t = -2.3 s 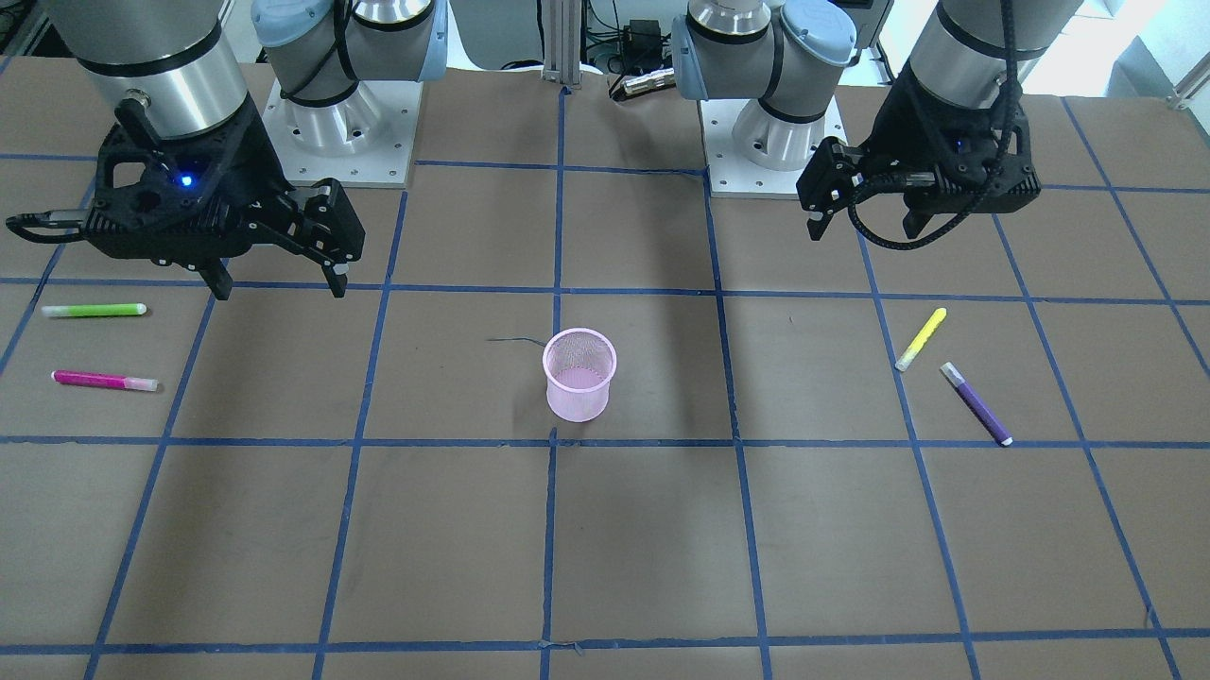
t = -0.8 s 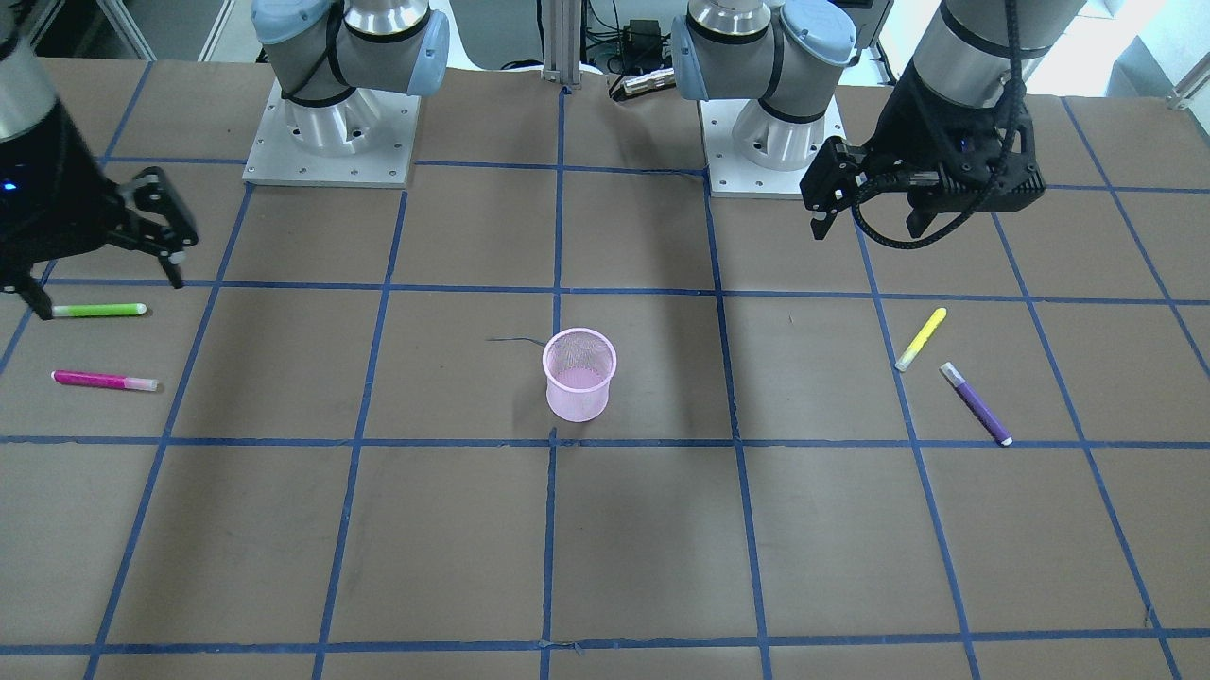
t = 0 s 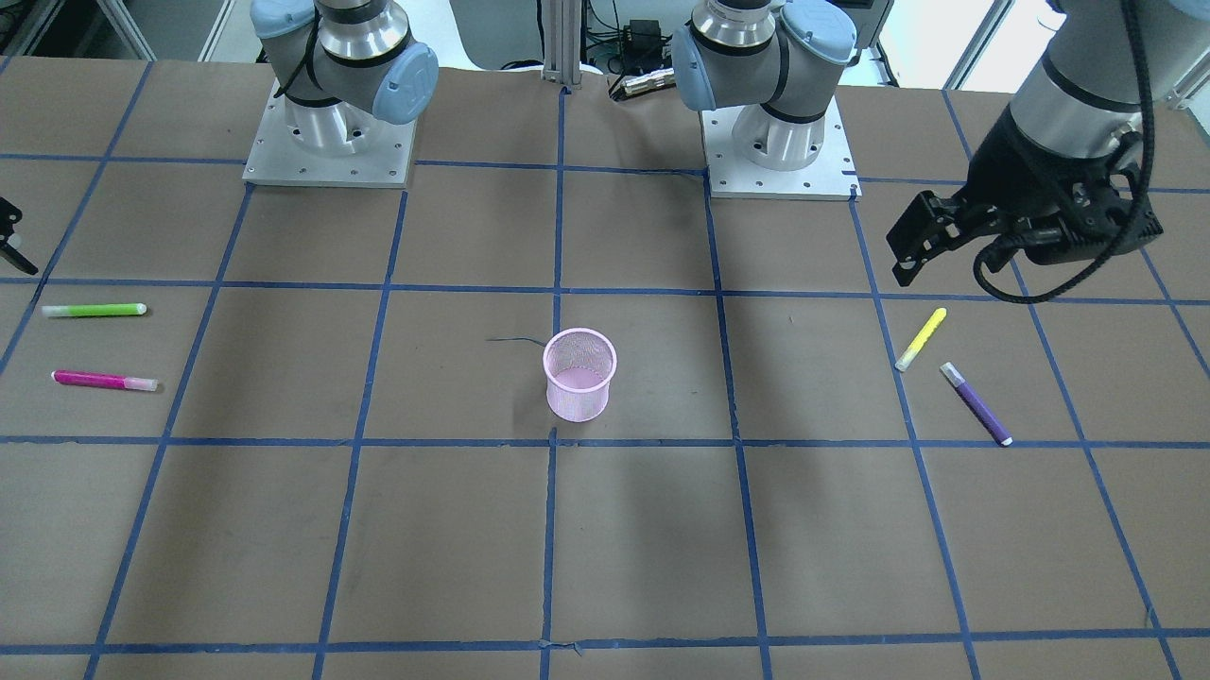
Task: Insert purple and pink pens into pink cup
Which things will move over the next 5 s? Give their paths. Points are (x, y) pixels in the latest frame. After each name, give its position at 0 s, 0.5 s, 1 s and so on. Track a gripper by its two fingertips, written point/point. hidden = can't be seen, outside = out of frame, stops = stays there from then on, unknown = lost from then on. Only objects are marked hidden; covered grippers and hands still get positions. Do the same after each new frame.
pink pen: (104, 382) (104, 382) (104, 382) (104, 382) (104, 382) (103, 382) (102, 382) (140, 361) (180, 339) (301, 320) (407, 322)
purple pen: (976, 404) (976, 404) (976, 404) (976, 404) (976, 404) (976, 404) (976, 404) (976, 404) (976, 404) (989, 404) (1011, 403)
robot's left gripper: (984, 268)/(903, 280) (1064, 292)/(999, 318) (1064, 345)/(1006, 373) (1059, 384)/(1006, 410) (1056, 410)/(1006, 433) (1040, 417)/(995, 445) (1031, 425)/(990, 452) (1019, 430)/(990, 450) (1009, 435)/(995, 445) (1015, 438)/(1006, 443) (1064, 440)/(1055, 446)
robot's right gripper: (28, 275)/outside (64, 284)/(16, 352) (73, 334)/(44, 398) (81, 352)/(58, 412) (91, 352)/(75, 405) (95, 366)/(84, 400) (86, 381)/(82, 392) (67, 372)/(62, 384) (129, 338)/(125, 351) (269, 307)/(266, 320) (402, 307)/(399, 319)

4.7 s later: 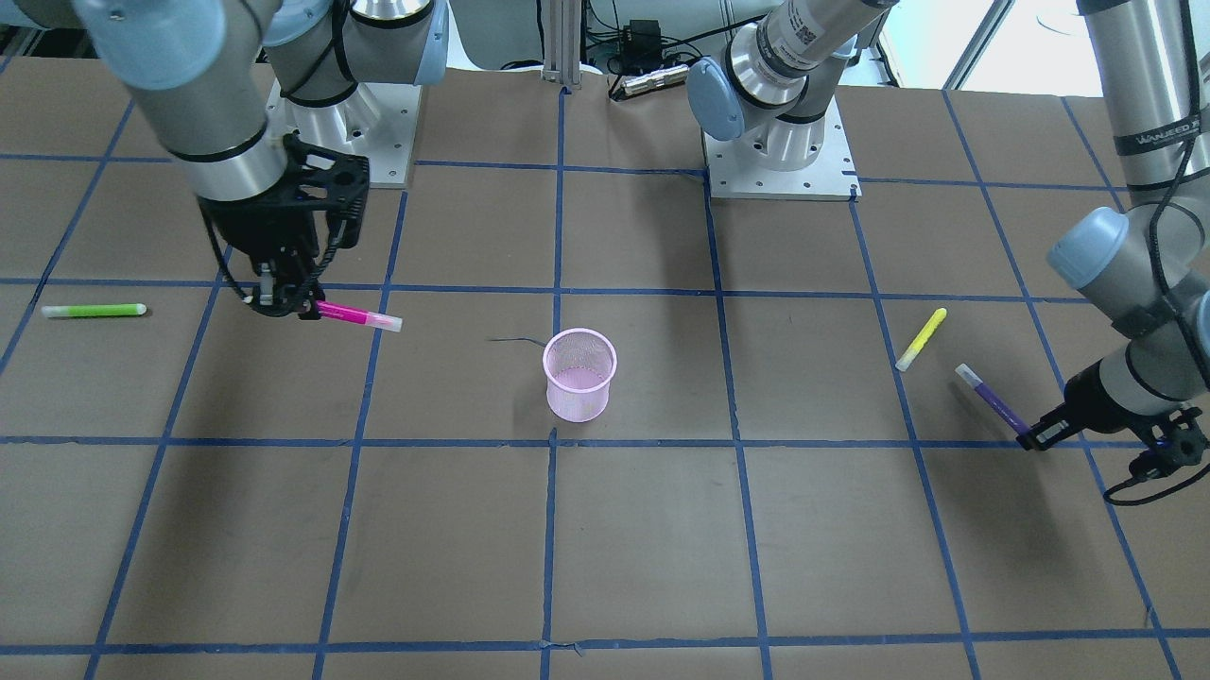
pink pen: (350, 314) (436, 326) (522, 339) (547, 349) (558, 358) (569, 366) stops
purple pen: (994, 404) (1019, 402) (1043, 401) (1021, 406) (989, 414) (956, 421) (812, 405) (637, 383) (598, 372) stops
robot's left gripper: (1028, 439)/(1020, 445) (1086, 443)/(1076, 449) (1097, 446)/(1085, 452) (1091, 445)/(1079, 450) (1072, 450)/(1059, 455) (1018, 472)/(1003, 477) (834, 469)/(818, 473) (662, 432)/(646, 437) (625, 407)/(610, 411) stops
robot's right gripper: (318, 303)/(314, 316) (438, 312)/(436, 324) (514, 329)/(513, 340) (541, 339)/(541, 351) (541, 320)/(537, 370) (457, 300)/(430, 366) (354, 271)/(289, 338) (362, 258)/(264, 302) (372, 270)/(266, 287) (375, 277)/(271, 275) (377, 280)/(275, 277)

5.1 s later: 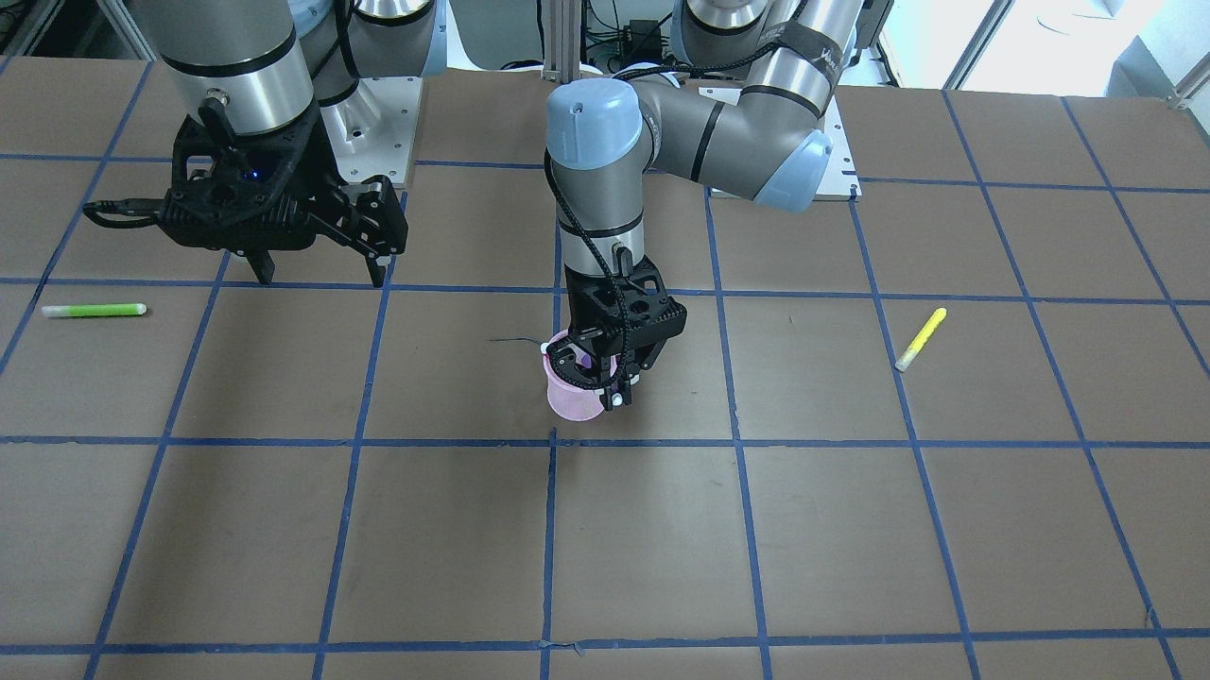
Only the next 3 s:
robot's left gripper: (622, 401)/(607, 406) (641, 388)/(583, 406) (654, 384)/(582, 404) (715, 405)/(635, 407) (775, 389)/(692, 391) (804, 348)/(720, 342) (849, 298)/(763, 288)

